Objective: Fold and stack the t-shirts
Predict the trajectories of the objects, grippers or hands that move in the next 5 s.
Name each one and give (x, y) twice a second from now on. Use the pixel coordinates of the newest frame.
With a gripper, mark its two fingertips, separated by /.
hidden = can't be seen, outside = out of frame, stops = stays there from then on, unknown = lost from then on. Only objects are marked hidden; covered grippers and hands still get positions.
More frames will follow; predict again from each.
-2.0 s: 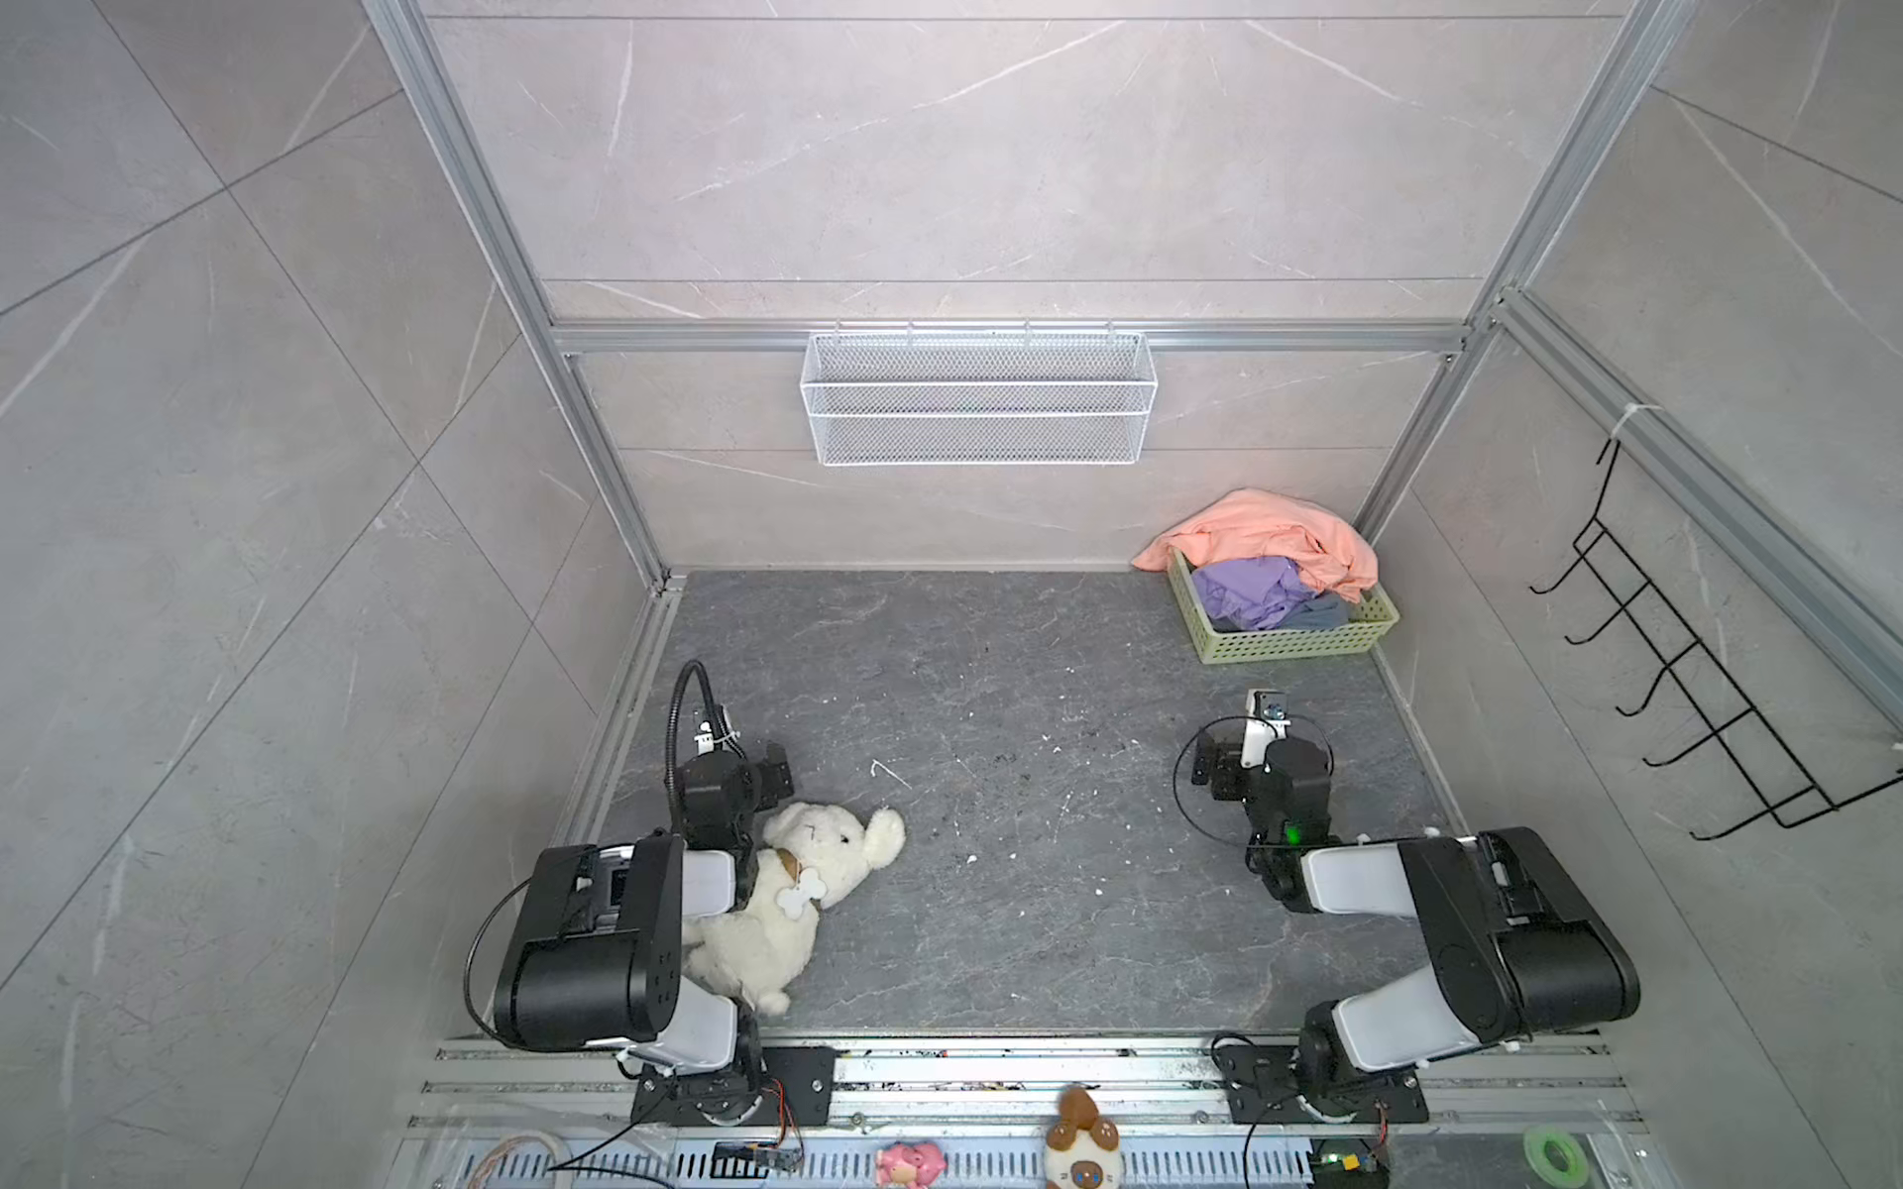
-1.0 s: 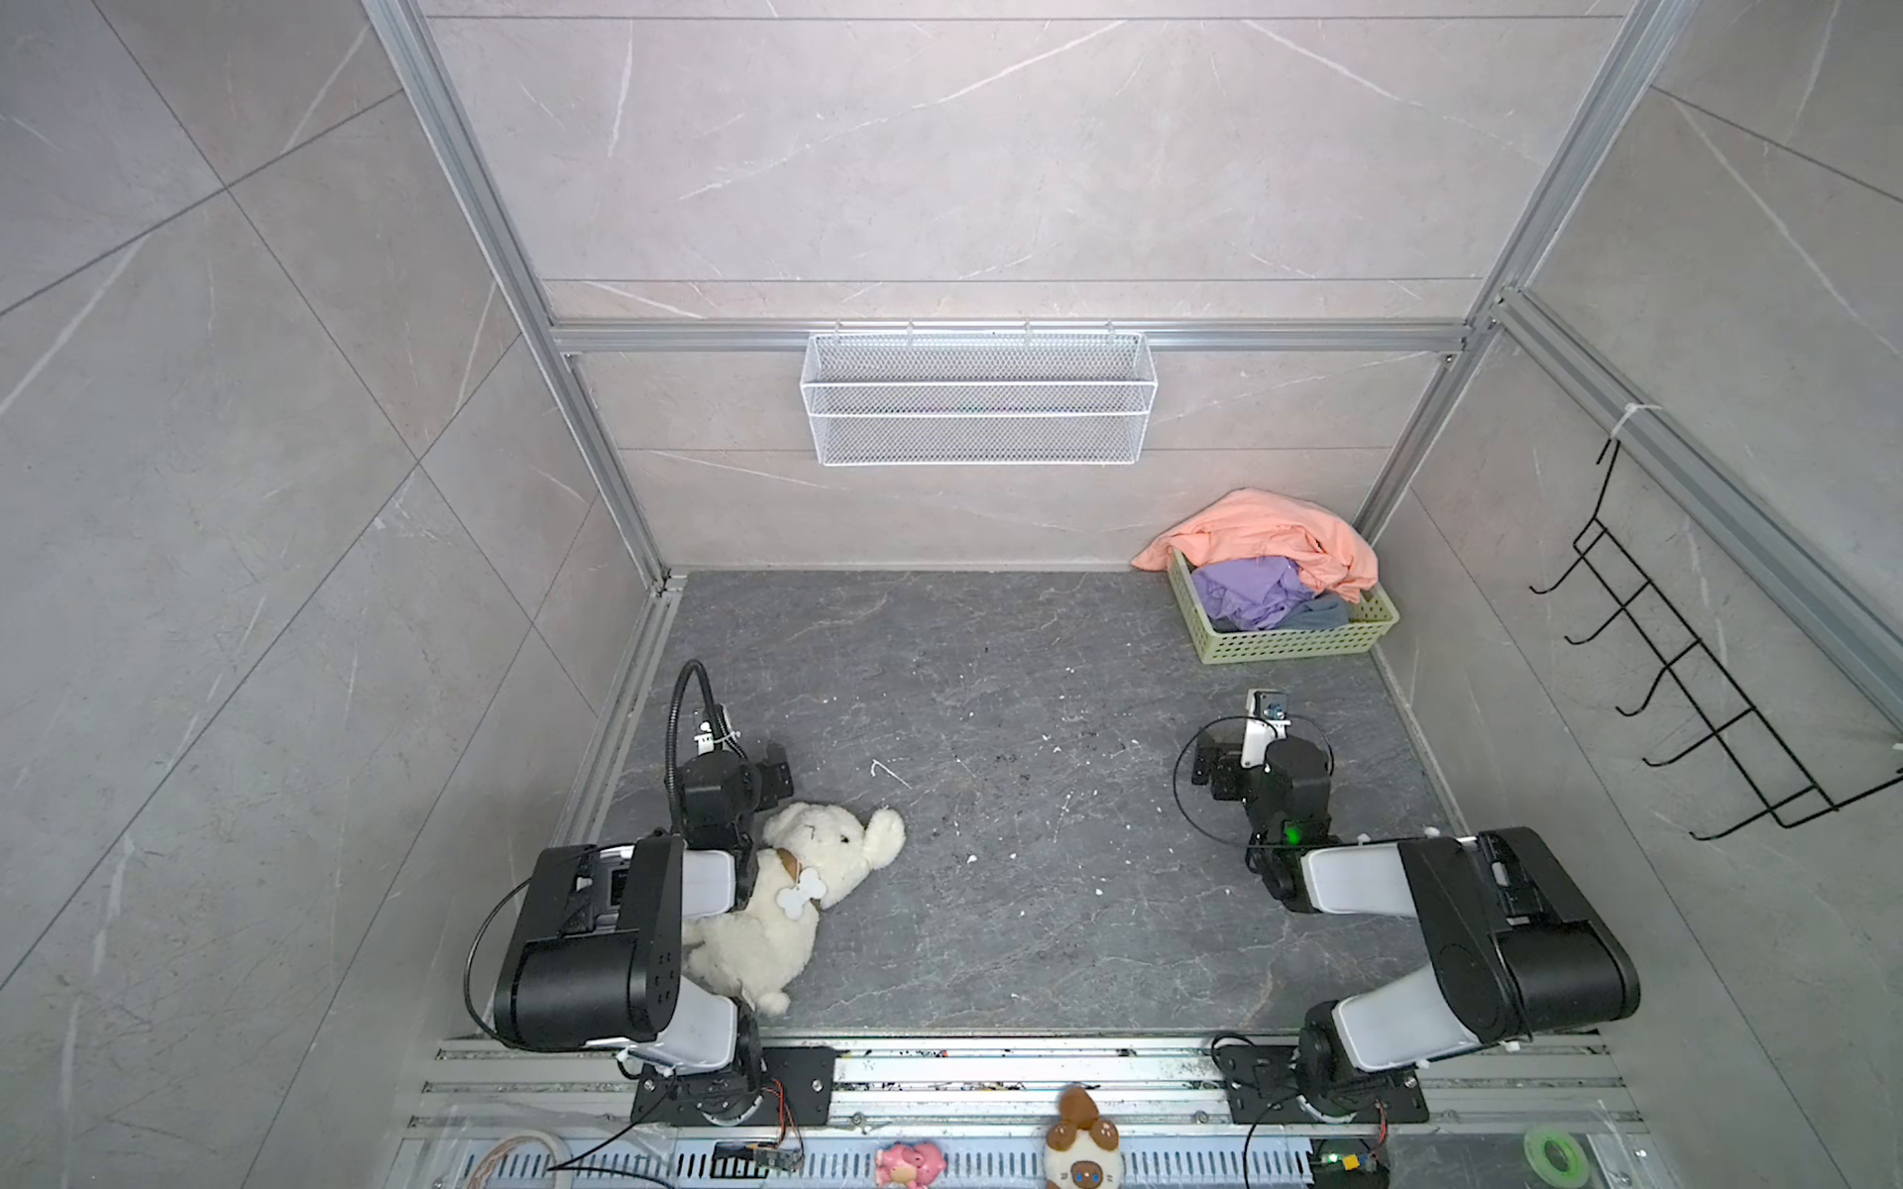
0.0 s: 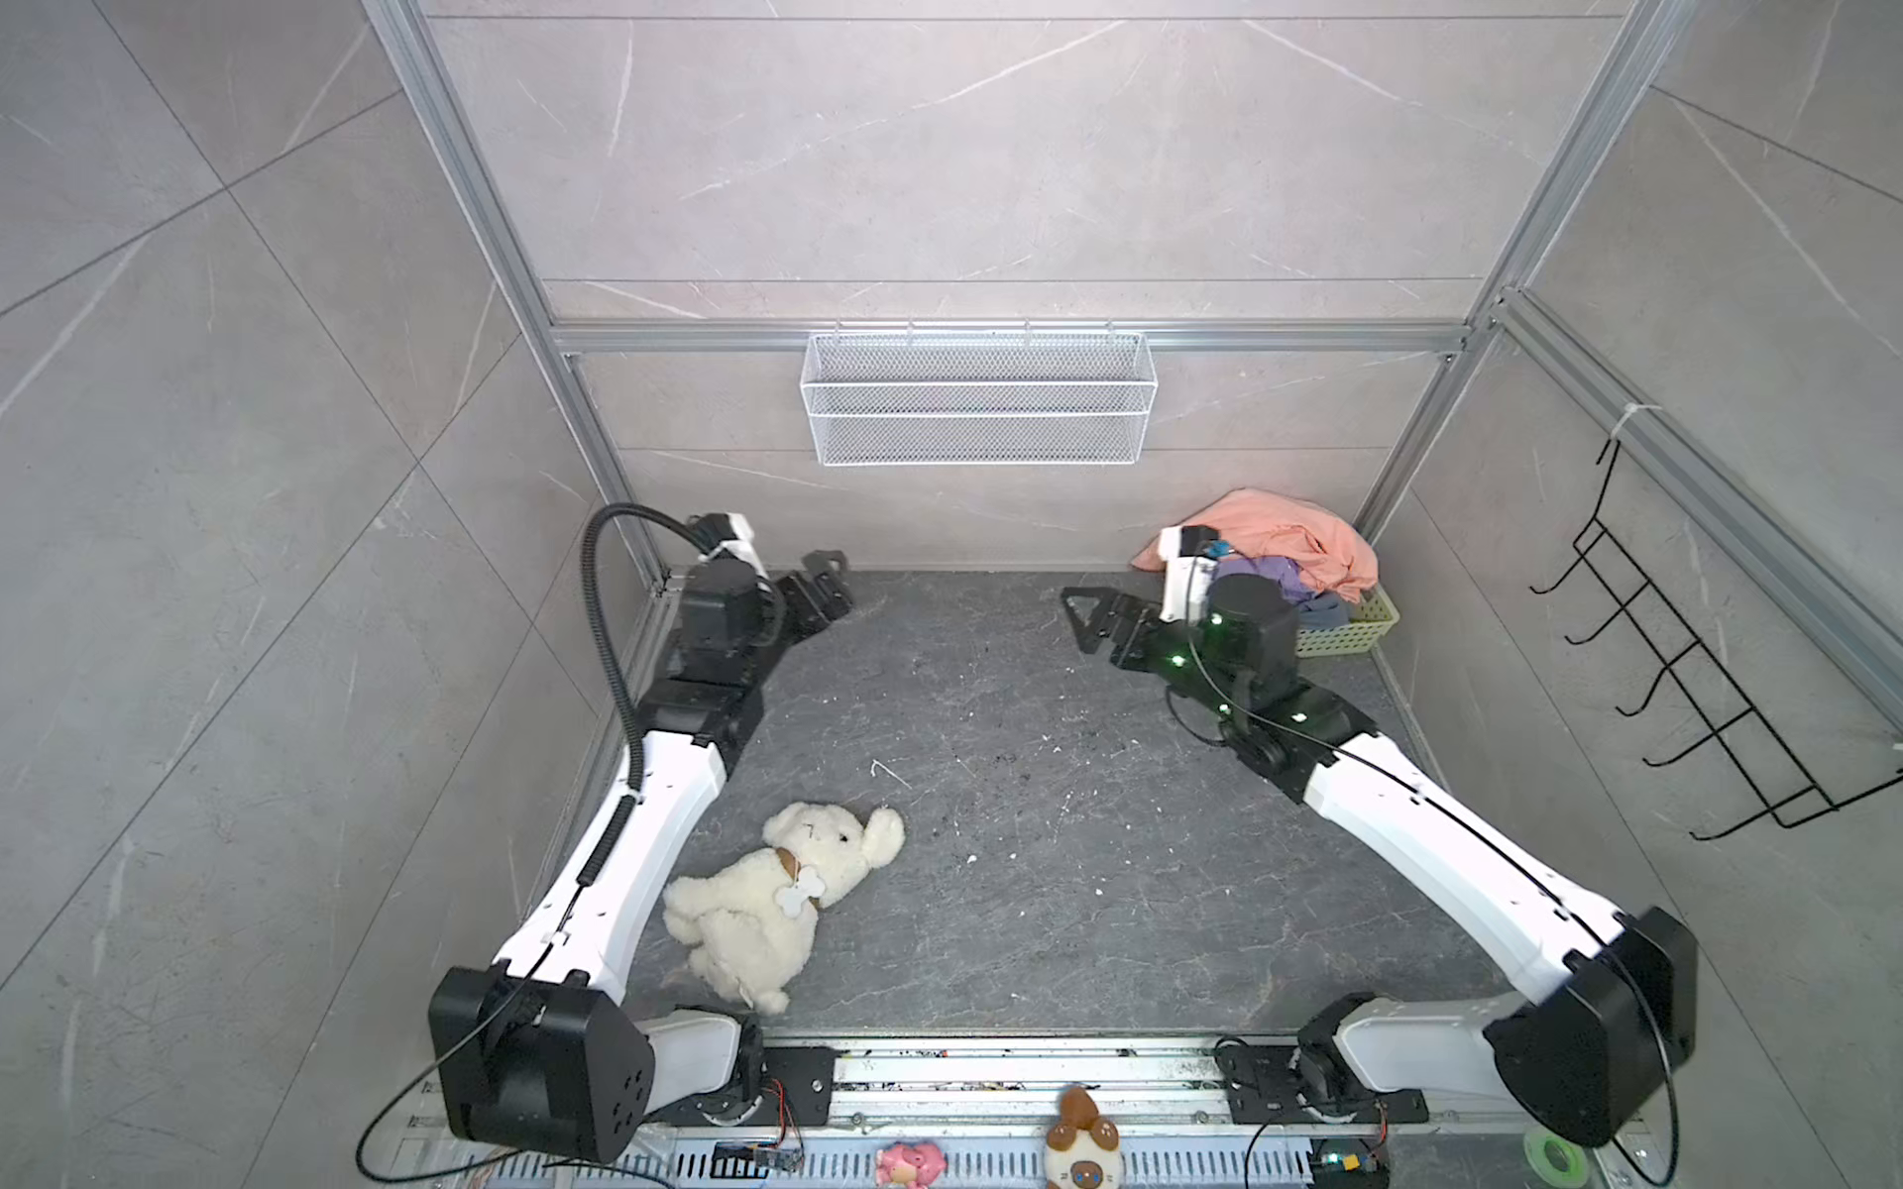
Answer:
purple t-shirt: (1252, 592) (1252, 592) (1252, 592) (1252, 592) (1252, 592) (1260, 589) (1217, 529) (1141, 597) (1047, 694) (1030, 726) (1025, 748)
left gripper: (833, 553)/(847, 594) (916, 577)/(934, 609) (1023, 547)/(1026, 583) (1060, 584)/(1060, 617) (1062, 581)/(1062, 616) (1067, 582)/(1067, 618) (1008, 565)/(1011, 598) (955, 554)/(958, 589) (930, 563)/(939, 599) (985, 671)/(983, 703) (1051, 794)/(1038, 822)
right gripper: (1065, 592)/(1082, 645) (1044, 586)/(1053, 633) (1186, 538)/(1171, 568) (1226, 551)/(1213, 576) (1236, 566)/(1227, 577) (1265, 532)/(1259, 541) (1244, 364)/(1241, 375) (1219, 290)/(1214, 302) (1142, 434)/(1151, 487) (1133, 547)/(1137, 597) (1137, 649)/(1132, 689)

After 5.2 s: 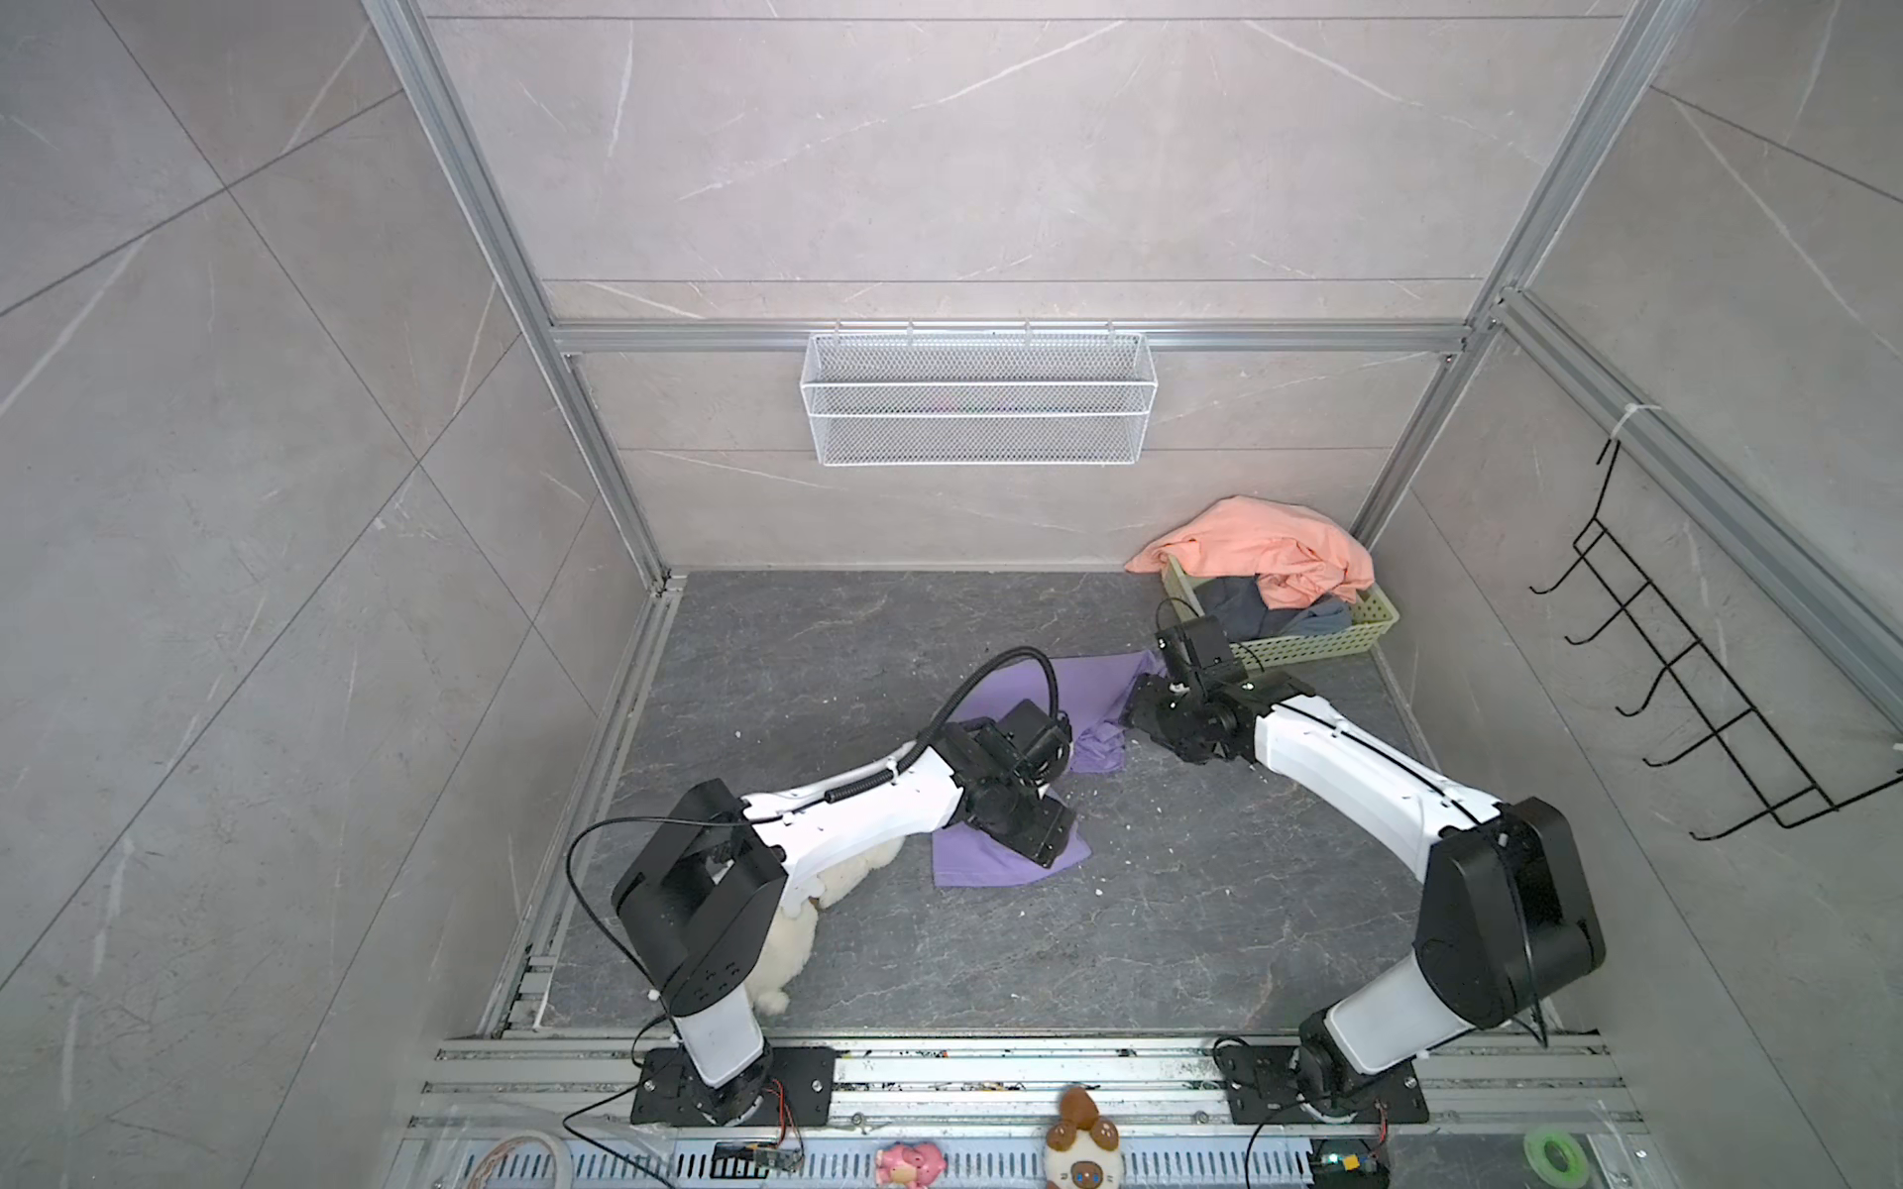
purple t-shirt: (1023, 755) (1023, 755) (1021, 751) (1012, 742) (1000, 733) (1025, 686) (1023, 716) (1030, 754) (1050, 767) stops
left gripper: (1073, 835)/(1056, 862) (1102, 860)/(1085, 881) (1088, 828)/(1076, 837) (1034, 764)/(1026, 773) (948, 741)/(942, 749) (884, 618)/(885, 627) (885, 604)/(886, 613) (891, 606)/(896, 624) (931, 666)/(937, 702) (976, 817)/(961, 849) (914, 892)/(875, 911)
right gripper: (1139, 684)/(1130, 719) (1136, 709)/(1131, 743) (1129, 725)/(1125, 753) (1096, 729)/(1091, 747) (1081, 714)/(1078, 726) (1211, 644)/(1206, 656) (1246, 695)/(1242, 707) (1244, 748)/(1239, 769) (1226, 746)/(1216, 779) (1206, 737)/(1195, 769) (1199, 737)/(1191, 767)

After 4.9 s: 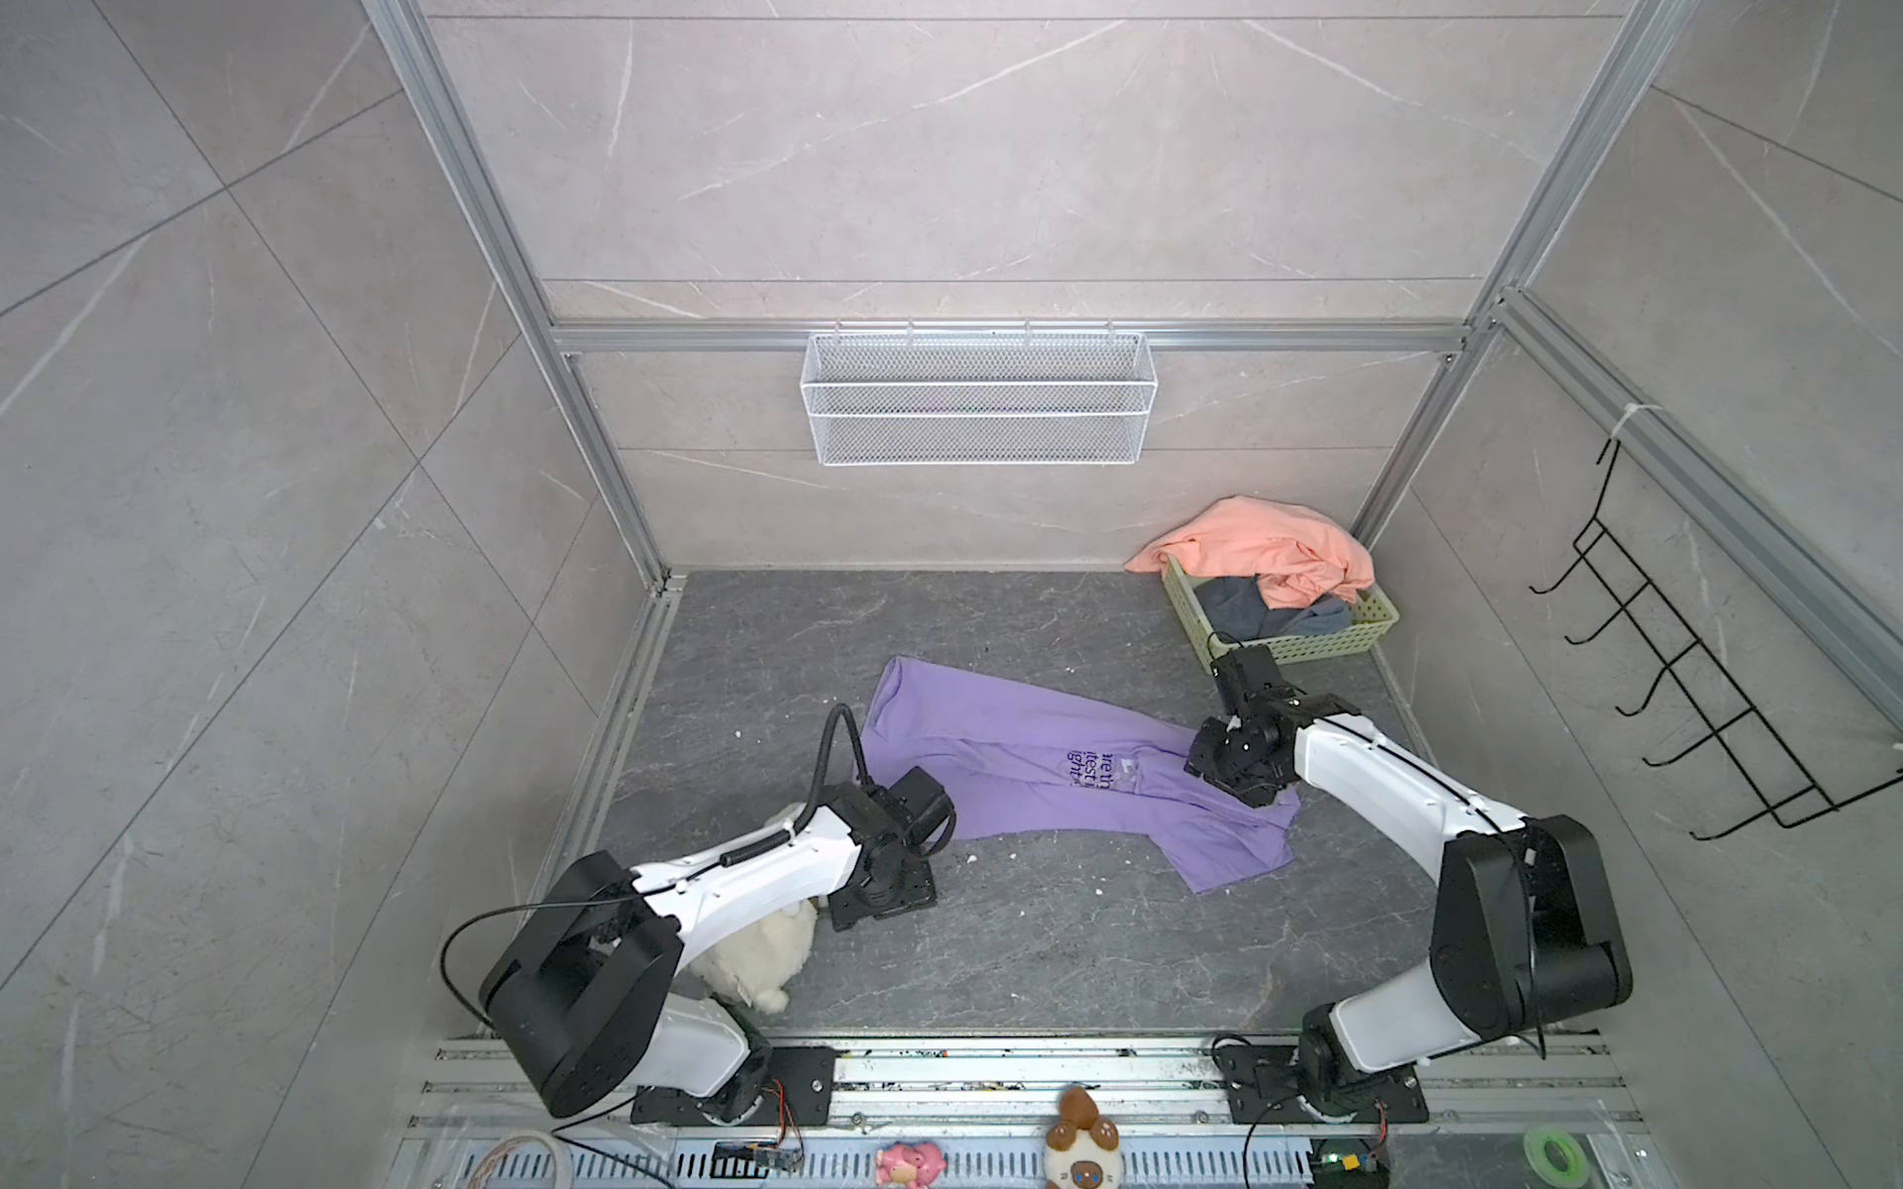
white teddy bear: (761, 901) (705, 907) stops
left gripper: (931, 895)/(892, 913) (847, 883)/(809, 907) (842, 811)/(815, 838) (886, 844)/(853, 868) (886, 838)/(853, 862) (889, 826)/(880, 835) (883, 806)/(874, 814) (852, 795)/(845, 804) (859, 791)/(850, 801) (872, 778)/(863, 788) (877, 773)/(868, 785)
right gripper: (1198, 737)/(1189, 767) (1204, 734)/(1195, 767) (1222, 728)/(1210, 761) (1279, 758)/(1267, 782) (1281, 791)/(1279, 820) (1288, 823)/(1276, 850) (1270, 794)/(1264, 809) (1254, 712)/(1250, 727) (1245, 713)/(1238, 737) (1253, 760)/(1243, 788) (1241, 786)/(1232, 807)

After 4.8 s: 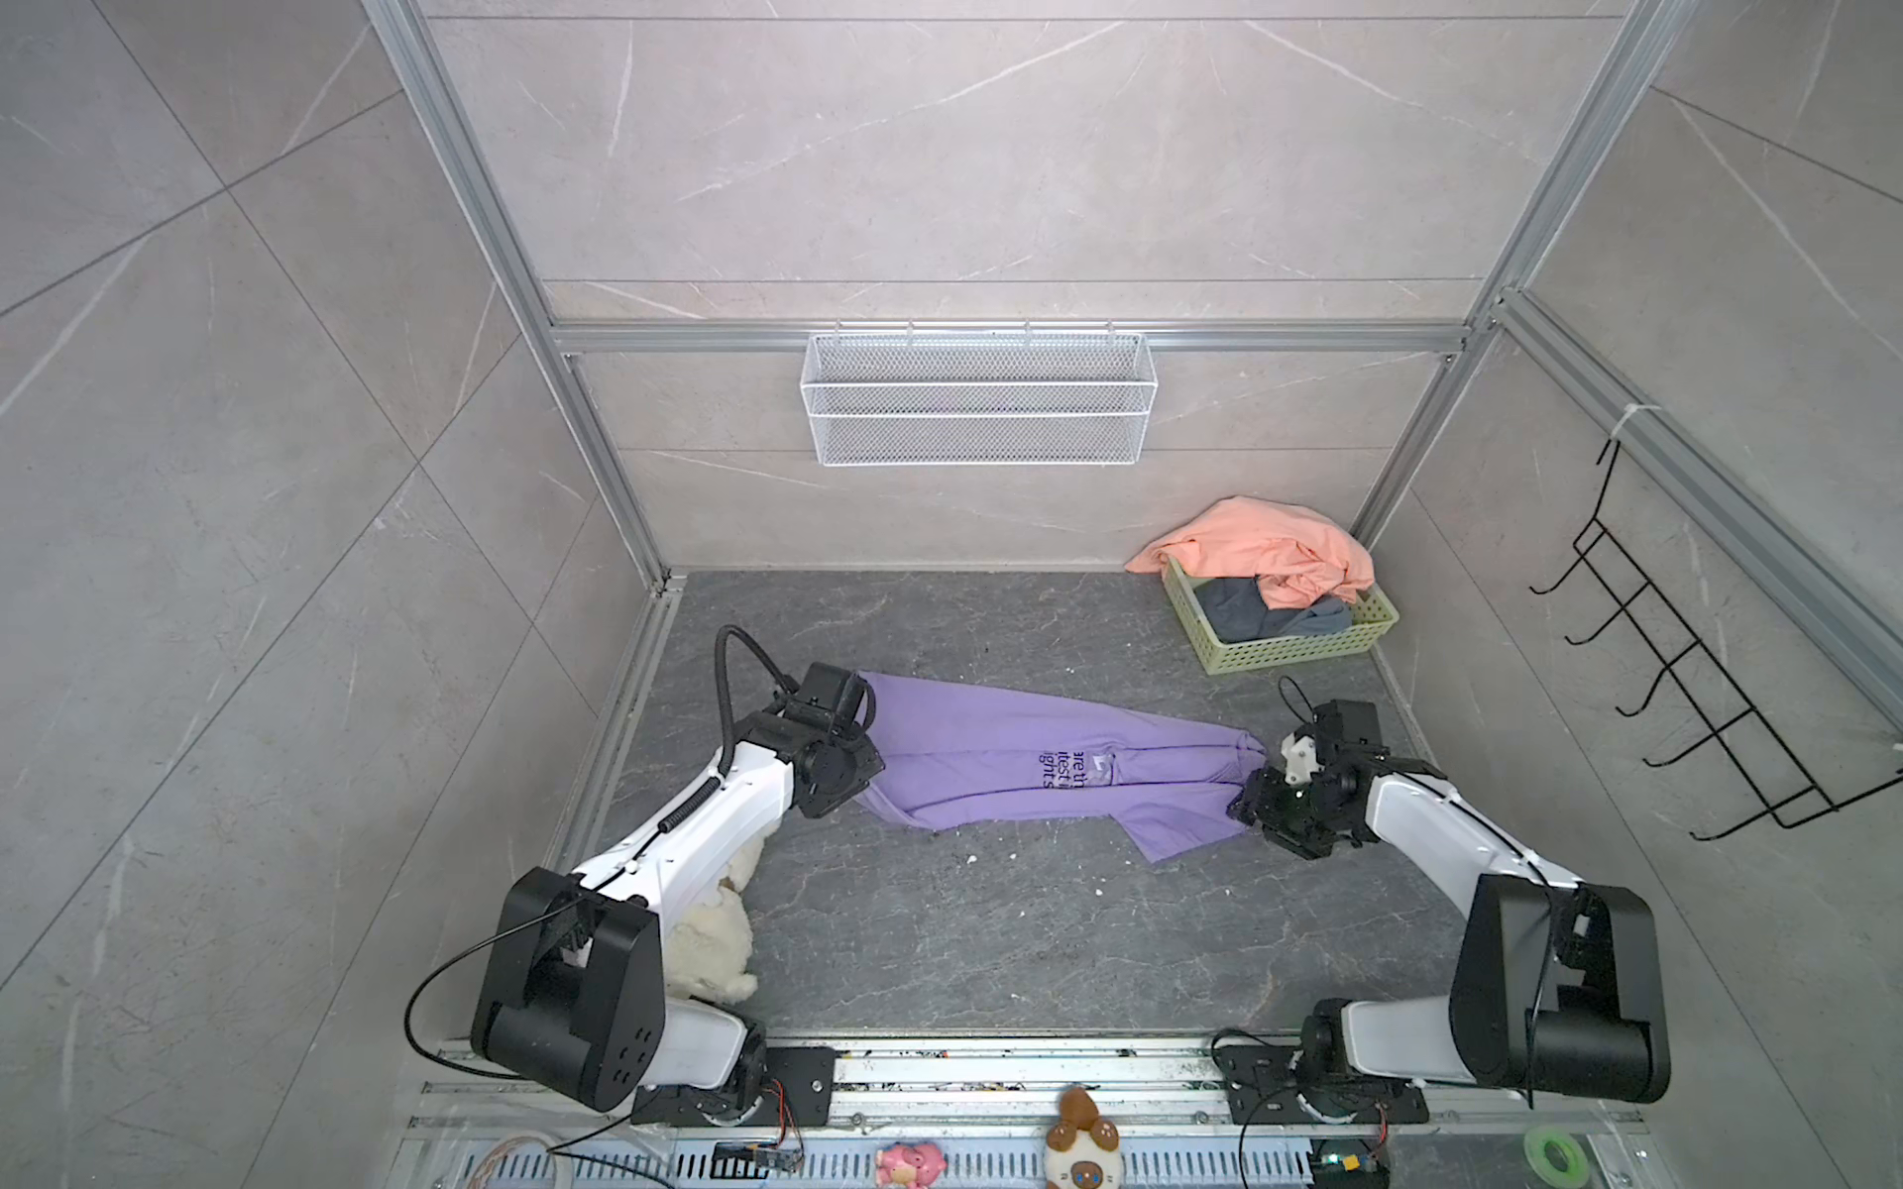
purple t-shirt: (1044, 758) (1044, 758) (1042, 754) (1042, 752) (1044, 752) (1044, 752) (1044, 752) (1044, 752) (1060, 735) (1100, 694) (1115, 611)
left gripper: (877, 773)/(868, 785) (877, 773)/(868, 785) (871, 769)/(863, 781) (876, 749)/(868, 759) (885, 731)/(879, 740) (888, 731)/(882, 740) (889, 728)/(883, 737) (889, 725)/(883, 734) (878, 711)/(874, 720) (852, 675)/(850, 684) (784, 581)/(785, 592)
right gripper: (1246, 785)/(1234, 811) (1234, 788)/(1228, 800) (1225, 758)/(1219, 768) (1200, 706)/(1197, 722) (1213, 704)/(1205, 729) (1234, 729)/(1224, 759) (1231, 731)/(1222, 765) (1224, 738)/(1217, 769) (1239, 707)/(1233, 729) (1290, 603)/(1284, 619) (1476, 422)/(1469, 434)

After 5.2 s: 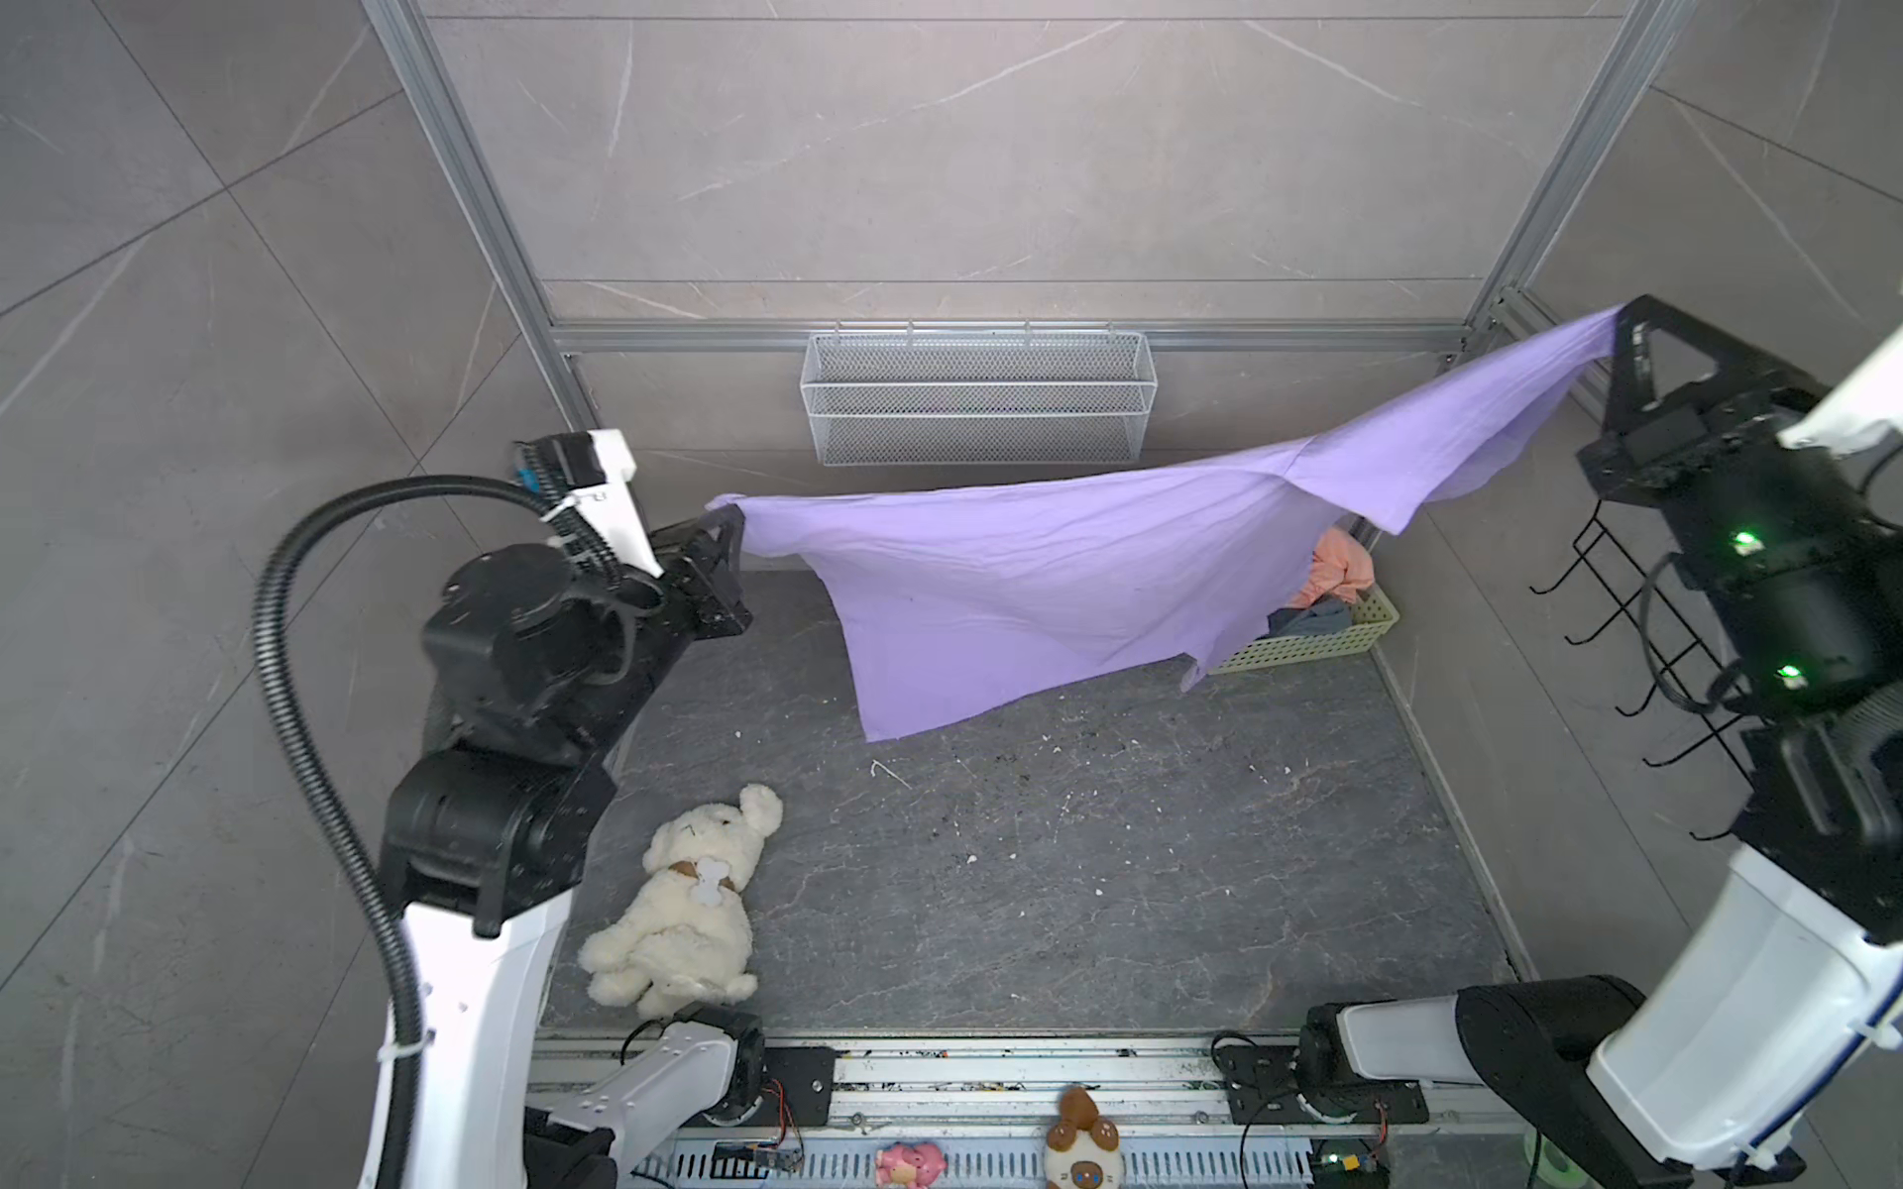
purple t-shirt: (1106, 553) (1145, 669) (1076, 662) (1030, 566) (1000, 689) (1005, 756) (1005, 749) (1008, 759) stops
left gripper: (732, 508)/(734, 520) (678, 485)/(684, 493) (791, 490)/(797, 502) (762, 580)/(767, 592) (805, 808)/(806, 819) (809, 857)/(806, 866) (809, 837)/(806, 846) (810, 850)/(804, 865) (829, 818)/(811, 851) (849, 787)/(817, 836) (860, 786)/(822, 836)
right gripper: (1632, 303)/(1623, 315) (1688, 271)/(1676, 283) (1314, 336)/(1312, 348) (1329, 472)/(1324, 484) (1249, 731)/(1243, 743) (1238, 768)/(1232, 780) (1234, 747)/(1228, 759) (1246, 791)/(1241, 806) (1216, 823)/(1214, 841) (1185, 854)/(1188, 875) (1154, 905)/(1161, 923)

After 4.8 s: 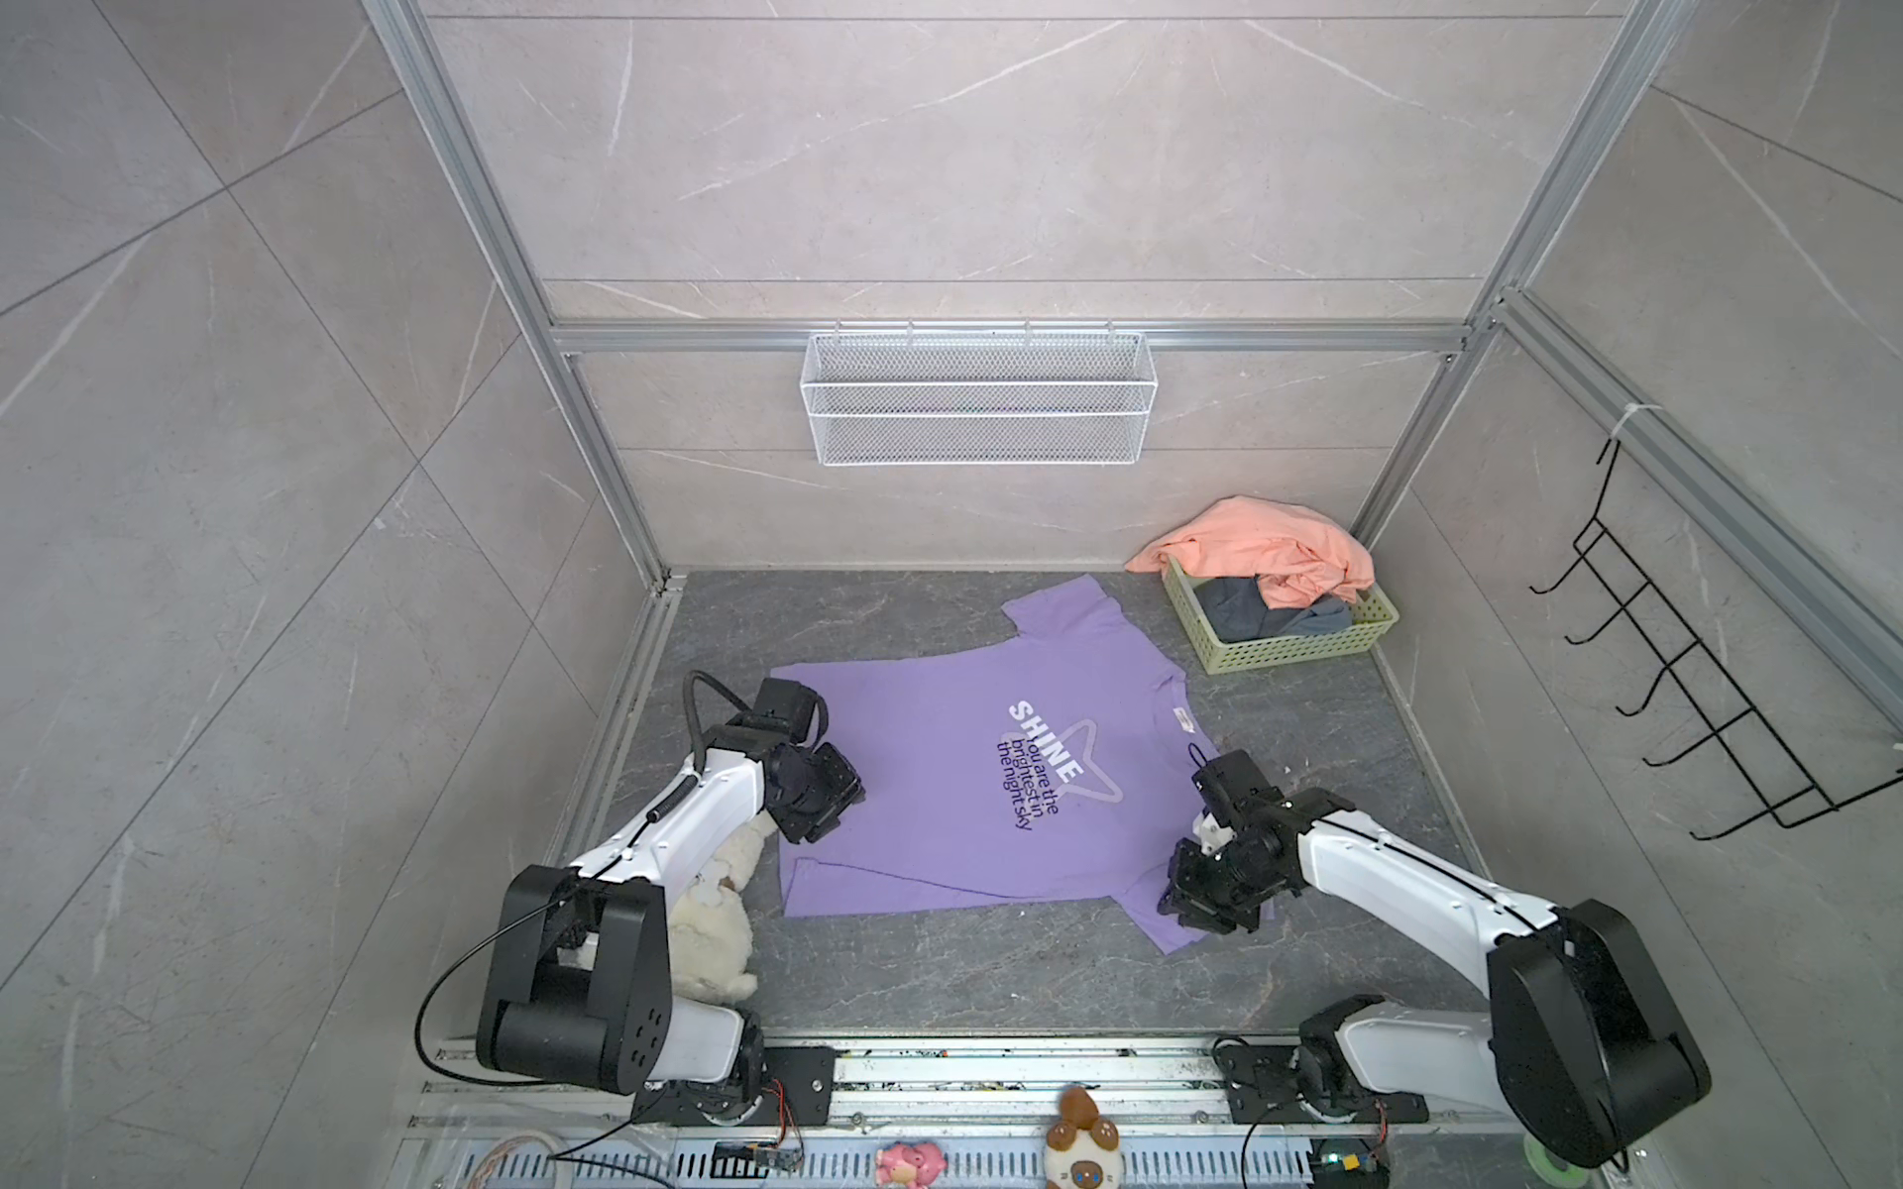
left gripper: (862, 785)/(824, 835) (855, 790)/(815, 840) (832, 825)/(782, 869) (825, 845)/(780, 878) (815, 856)/(787, 874) (813, 859)/(791, 883) (832, 840)/(794, 883) (861, 792)/(814, 838) stops
right gripper: (1166, 895)/(1169, 913) (1133, 920)/(1148, 938) (1136, 864)/(1145, 885) (1132, 855)/(1141, 872) (1130, 847)/(1137, 862) (1127, 827)/(1132, 851) (1125, 789)/(1128, 821) (1129, 748)/(1129, 778) (1136, 760)/(1135, 786) (1146, 799)/(1144, 819) (1148, 839)/(1144, 854)

